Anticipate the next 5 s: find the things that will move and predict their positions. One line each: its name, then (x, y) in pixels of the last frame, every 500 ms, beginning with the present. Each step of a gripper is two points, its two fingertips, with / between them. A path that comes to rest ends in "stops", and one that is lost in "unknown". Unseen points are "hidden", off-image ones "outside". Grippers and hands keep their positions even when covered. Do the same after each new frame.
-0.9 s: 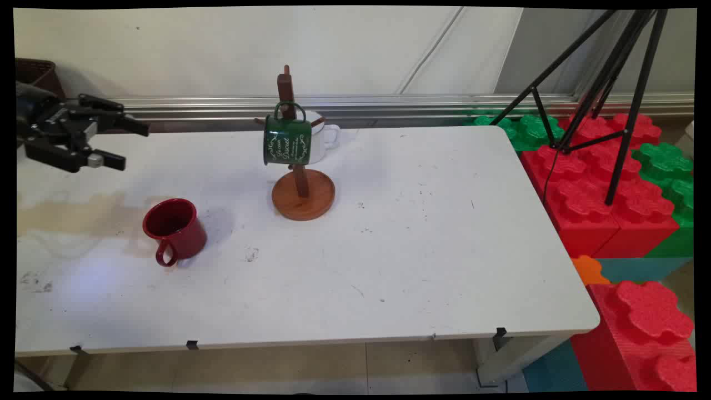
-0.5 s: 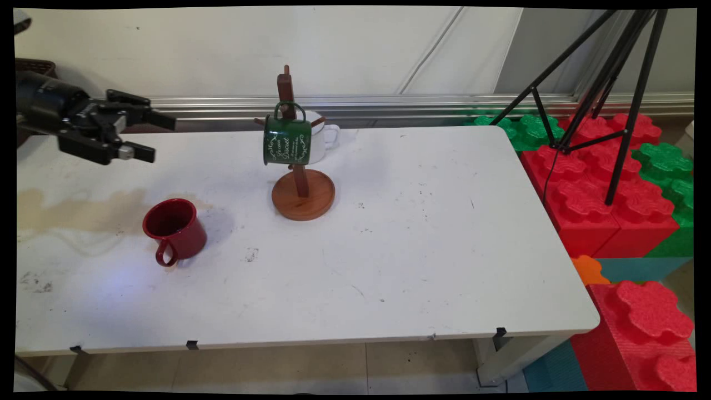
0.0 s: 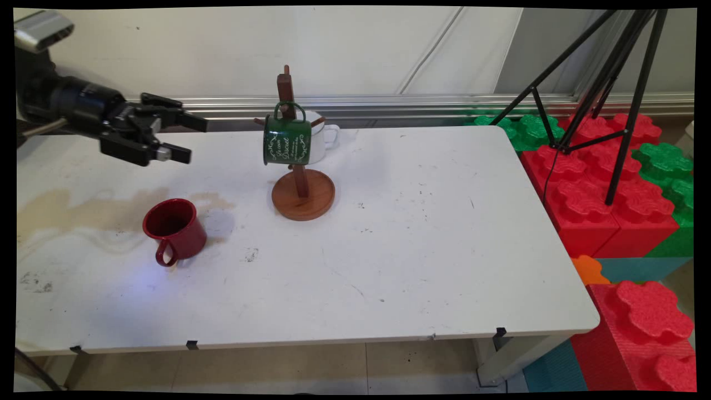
green mug: (287, 140) (287, 140) (287, 140) (287, 140) (288, 140) (290, 141) (291, 140) (288, 138) (274, 137) (253, 138) (231, 139)
black robot gripper: (190, 157)/(207, 126) (224, 162)/(237, 131) (257, 167)/(266, 136) (277, 168)/(284, 138) (287, 164)/(290, 140) (294, 160)/(294, 142) (298, 157)/(295, 142) (295, 156)/(292, 141) (282, 157)/(279, 141) (258, 159)/(257, 143) (235, 161)/(235, 145)

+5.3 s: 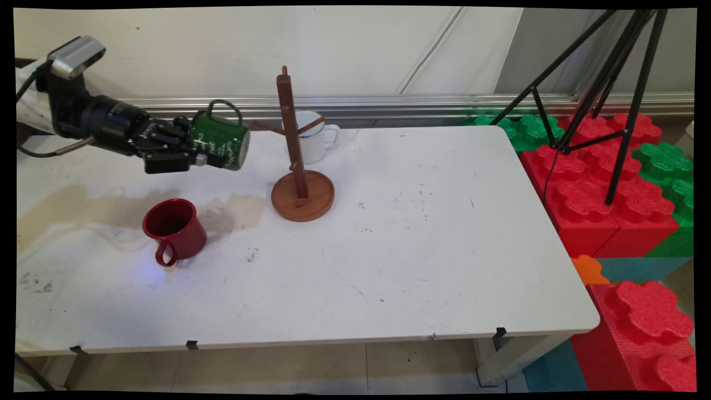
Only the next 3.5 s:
green mug: (219, 140) (200, 142) (184, 145) (173, 151) (169, 159) (170, 169) (172, 177) (173, 180)
black robot gripper: (222, 162)/(223, 146) (203, 163)/(204, 147) (187, 167)/(189, 151) (174, 172)/(176, 156) (168, 180)/(172, 165) (167, 188)/(173, 174) (168, 195)/(174, 181) (168, 198)/(174, 183)

